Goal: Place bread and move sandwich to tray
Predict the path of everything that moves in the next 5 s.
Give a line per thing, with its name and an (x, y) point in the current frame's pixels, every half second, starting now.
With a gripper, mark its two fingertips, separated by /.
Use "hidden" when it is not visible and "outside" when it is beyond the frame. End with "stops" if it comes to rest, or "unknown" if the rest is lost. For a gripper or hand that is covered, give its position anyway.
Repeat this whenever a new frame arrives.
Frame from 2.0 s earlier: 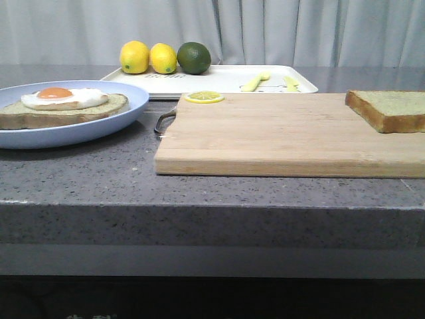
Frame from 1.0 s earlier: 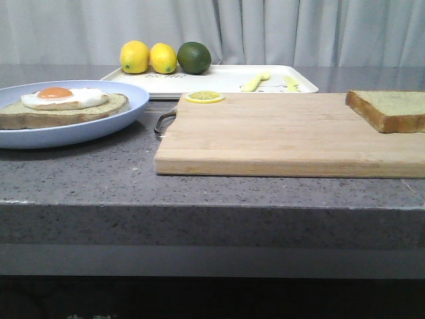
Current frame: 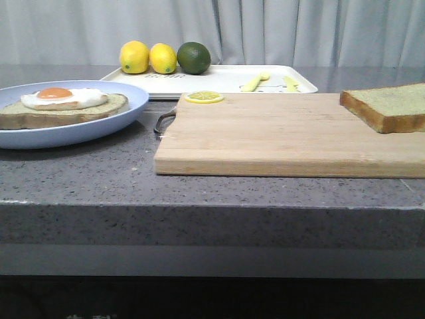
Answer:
plain bread slice: (396, 108) hidden hidden (88, 26) (35, 40) (45, 64) (52, 79) (55, 82) (59, 84) stops
right gripper: outside outside outside outside (64, 5)/(82, 22) (63, 18)/(96, 50) (63, 26)/(104, 66) outside outside outside outside

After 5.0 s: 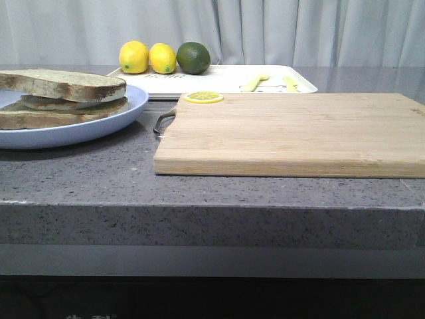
plain bread slice: (60, 85) (60, 85) (60, 85) (61, 84) (70, 68) (109, 10) (144, 22) (152, 45) (155, 53) stops
light blue plate: (58, 115) (58, 115) (58, 115) (60, 114) (66, 97) (94, 34) (139, 45) (152, 66) (152, 75) stops
bread slice with egg topping: (62, 113) (62, 113) (62, 113) (63, 112) (68, 95) (98, 35) (144, 46) (156, 66) (159, 73) stops
fried egg: (64, 98) (64, 98) (64, 98) (65, 98) (72, 82) (105, 24) (147, 35) (156, 57) (158, 65) stops
left gripper: outside outside outside outside outside (31, 23)/(19, 31) (89, 46)/(77, 52) (100, 58)/(85, 66) (86, 29)/(62, 46) outside outside

